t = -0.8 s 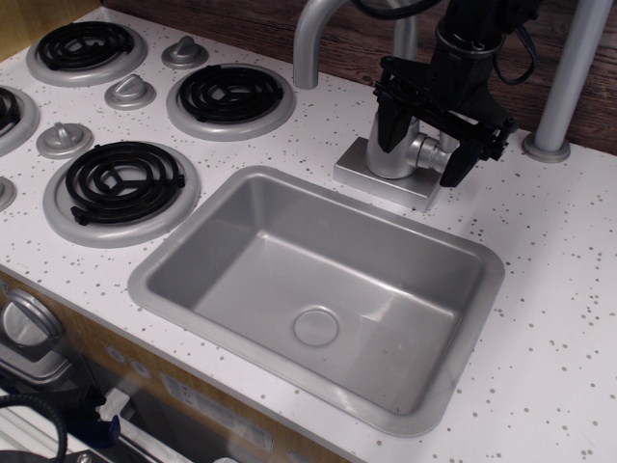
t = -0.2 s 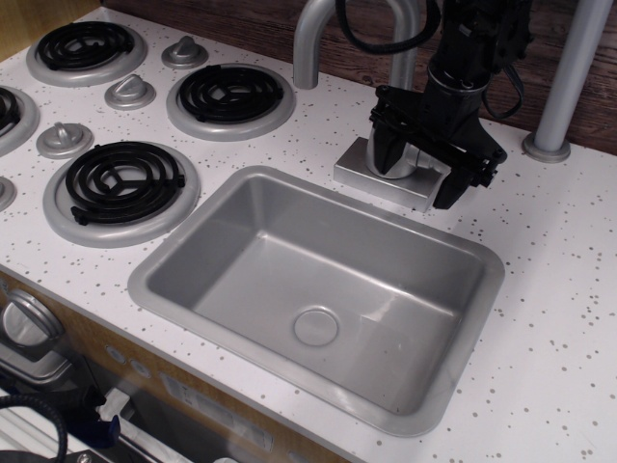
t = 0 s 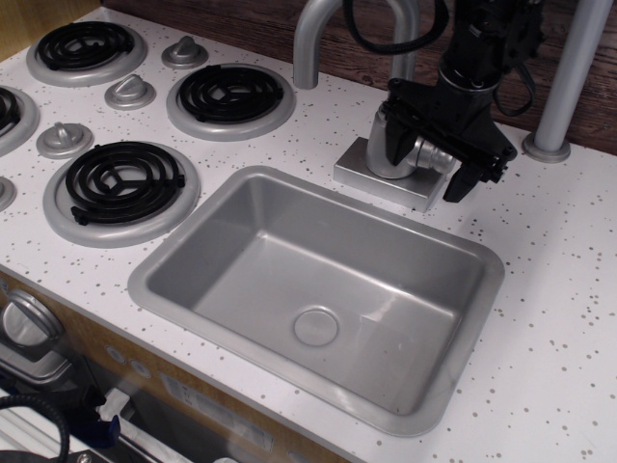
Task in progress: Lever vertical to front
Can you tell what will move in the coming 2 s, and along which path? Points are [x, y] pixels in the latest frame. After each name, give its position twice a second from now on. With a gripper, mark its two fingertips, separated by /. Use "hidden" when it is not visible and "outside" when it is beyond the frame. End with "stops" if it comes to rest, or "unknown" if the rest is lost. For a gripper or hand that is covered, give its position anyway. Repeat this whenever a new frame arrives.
silver faucet lever: [450, 134] [450, 134] [450, 134] [448, 136] [441, 144]
black robot gripper: [394, 164]/[450, 201] [408, 124]/[461, 165] [422, 112]/[473, 152] [425, 120]/[464, 150] [417, 141]/[445, 160]

